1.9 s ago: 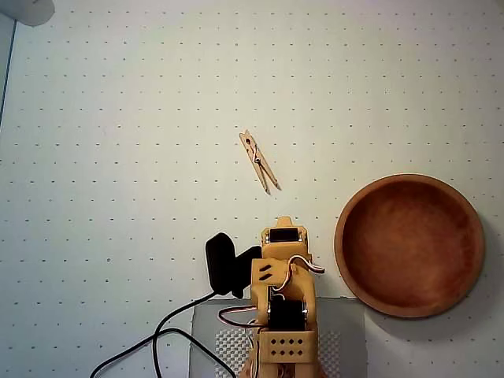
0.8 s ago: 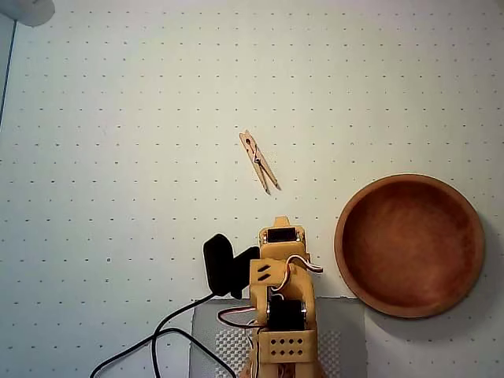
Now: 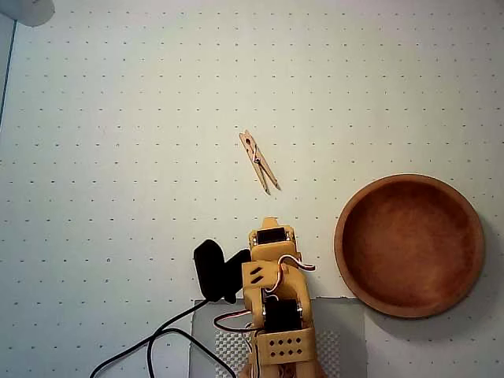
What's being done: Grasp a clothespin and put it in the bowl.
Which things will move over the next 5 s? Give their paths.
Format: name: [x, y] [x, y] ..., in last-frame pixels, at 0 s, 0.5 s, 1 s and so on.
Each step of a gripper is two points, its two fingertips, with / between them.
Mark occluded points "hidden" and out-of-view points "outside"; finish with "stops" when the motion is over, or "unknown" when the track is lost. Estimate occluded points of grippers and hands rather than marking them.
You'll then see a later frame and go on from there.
gripper: [268, 215]/[268, 215] [273, 199]/[273, 199] [275, 186]/[275, 186] [305, 121]/[305, 121] [316, 109]/[316, 109] [292, 122]/[292, 122] [281, 168]/[281, 168] [254, 180]/[254, 180] [272, 151]/[272, 151] [285, 139]/[285, 139] [274, 129]/[265, 132]

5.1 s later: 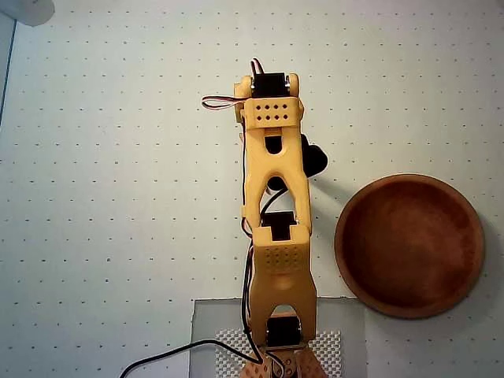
gripper: [274, 129]/[255, 135] [272, 133]/[233, 147] [272, 144]/[234, 157] [279, 136]/[241, 148] [278, 137]/[240, 147] [262, 133]/[224, 143] [255, 143]/[217, 153] [259, 143]/[221, 152] [258, 142]/[243, 146] [258, 142]/[250, 144] [262, 111]/[252, 112]

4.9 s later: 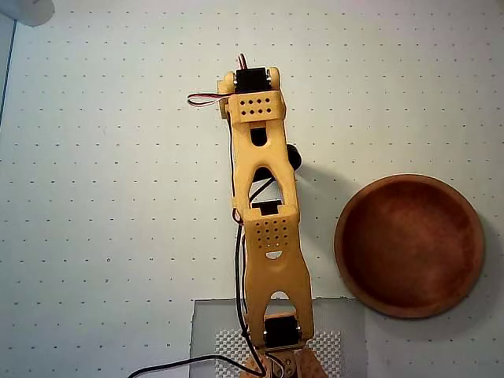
gripper: [259, 123]/[251, 124] [287, 101]/[276, 101] [365, 166]/[354, 163] [371, 227]/[362, 221] [399, 240]/[390, 234] [419, 253]/[411, 246] [408, 249]/[400, 244] [416, 235]/[408, 229] [413, 238]/[404, 233] [409, 243]/[396, 234] [431, 215]/[431, 215]

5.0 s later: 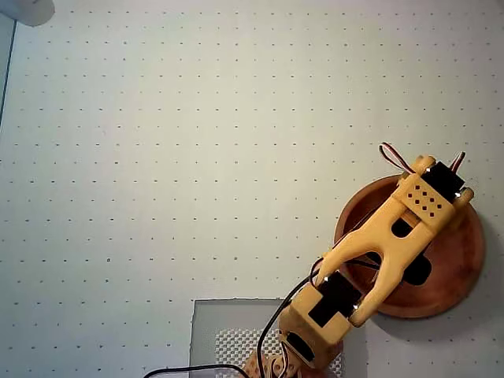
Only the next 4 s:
gripper: [431, 215]/[431, 215] [358, 132]/[358, 132] [312, 114]/[312, 114] [297, 132]/[297, 132] [288, 152]/[288, 152] [286, 171]/[286, 170] [285, 212]/[285, 212] [281, 215]/[281, 215] [281, 215]/[281, 215]

